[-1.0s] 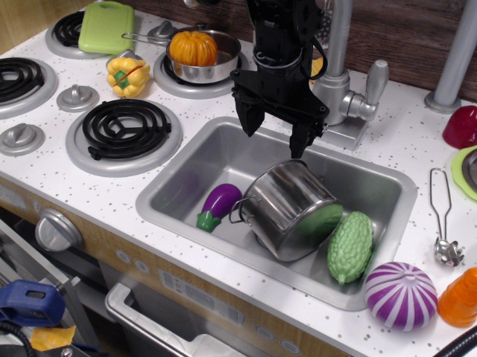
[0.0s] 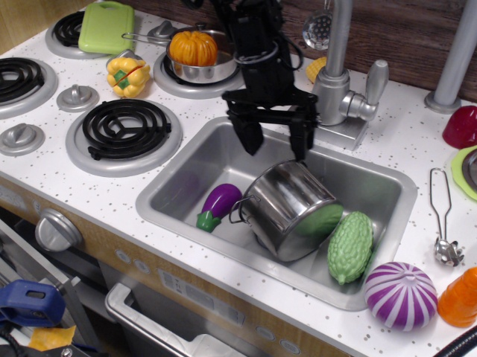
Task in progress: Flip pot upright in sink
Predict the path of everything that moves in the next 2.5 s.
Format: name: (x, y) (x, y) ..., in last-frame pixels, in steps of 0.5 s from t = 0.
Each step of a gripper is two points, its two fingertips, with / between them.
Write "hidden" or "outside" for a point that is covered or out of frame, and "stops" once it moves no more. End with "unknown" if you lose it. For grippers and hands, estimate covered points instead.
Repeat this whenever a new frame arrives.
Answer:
stainless steel pot: (289, 210) (289, 212) (288, 214) (299, 227) (259, 210) (269, 217)
black robot gripper: (253, 155)/(300, 161) (255, 175)/(303, 175) (255, 190)/(306, 187) (286, 203)/(324, 209) (282, 205)/(295, 210) (283, 209)/(311, 220)

